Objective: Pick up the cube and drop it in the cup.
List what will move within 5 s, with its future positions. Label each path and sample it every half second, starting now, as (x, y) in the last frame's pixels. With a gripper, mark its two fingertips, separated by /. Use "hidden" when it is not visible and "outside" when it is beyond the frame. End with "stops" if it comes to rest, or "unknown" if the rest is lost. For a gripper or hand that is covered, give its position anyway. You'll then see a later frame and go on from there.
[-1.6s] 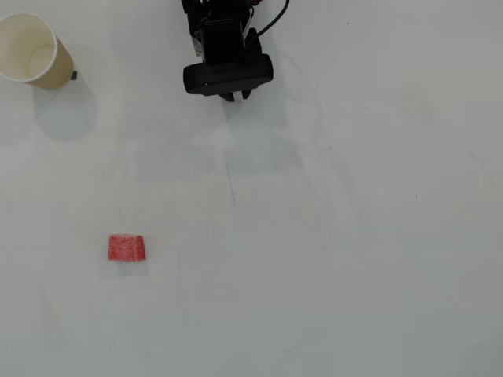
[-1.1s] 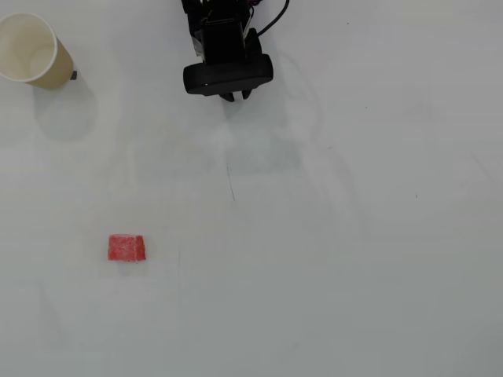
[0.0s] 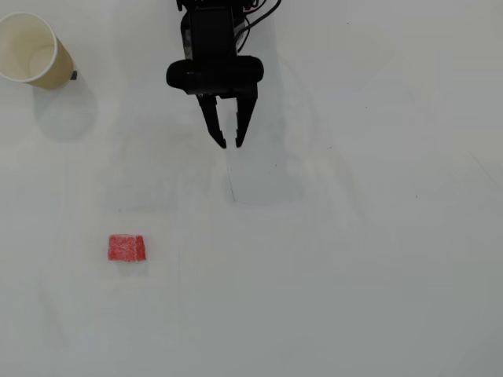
gripper: (236, 148)/(230, 149) (219, 162)/(213, 162) (170, 159)/(163, 158) (149, 153)/(142, 151) (154, 153)/(145, 150) (133, 168)/(125, 164) (111, 188)/(110, 187) (116, 202)/(54, 176) (132, 211)/(63, 187) (132, 235)/(63, 213) (133, 242)/(64, 221)

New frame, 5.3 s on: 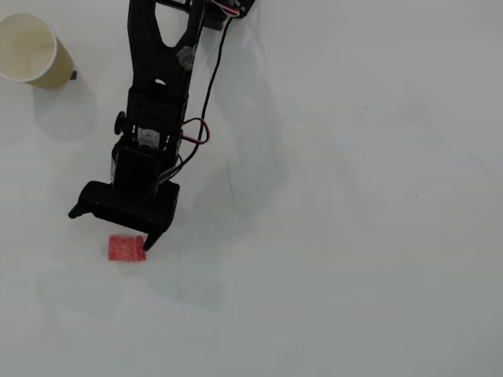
red cube: (127, 248) (125, 249) (123, 249) (121, 250) (119, 251) (117, 251) (116, 251) (116, 252) (115, 246) (114, 238) (112, 230)
gripper: (142, 251)/(72, 234) (149, 254)/(81, 239) (138, 256)/(73, 238) (135, 259)/(69, 240) (133, 263)/(68, 244) (128, 268)/(64, 249) (127, 269)/(66, 251) (126, 272)/(88, 260) (126, 271)/(110, 266) (126, 272)/(110, 267) (119, 262)/(101, 256)

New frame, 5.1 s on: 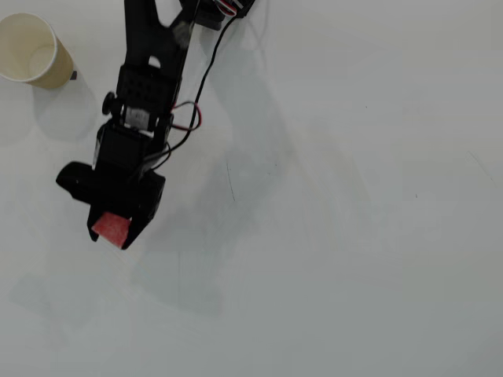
red cube: (112, 229) (97, 187) (81, 136) (55, 95) (28, 56) (19, 30) (19, 21) (18, 25) (19, 32) (19, 37) (18, 38)
gripper: (117, 258)/(99, 252) (100, 223)/(80, 216) (82, 170)/(63, 159) (49, 129)/(32, 115) (15, 88)/(1, 71) (2, 54)/outside (18, 45)/(9, 27) (6, 48)/outside (4, 54)/outside (18, 57)/(8, 39) (18, 59)/(8, 42)

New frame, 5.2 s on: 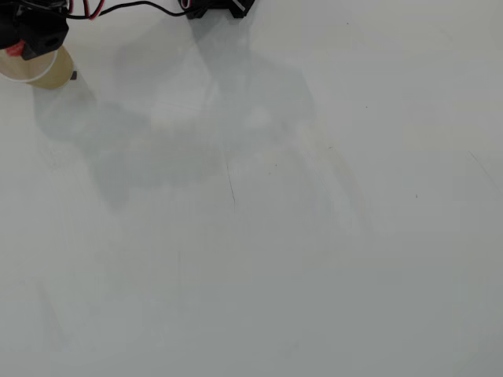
red cube: (18, 38) (34, 57) (36, 60) hidden hidden hidden (36, 60) stops
gripper: (18, 59)/(8, 42) (18, 67)/outside (20, 70)/outside (1, 72)/outside (49, 119)/(49, 119) (147, 154)/(147, 154) (214, 150)/(214, 150) (239, 143)/(239, 143) (250, 138)/(250, 138) (252, 123)/(252, 123) (241, 97)/(241, 97)

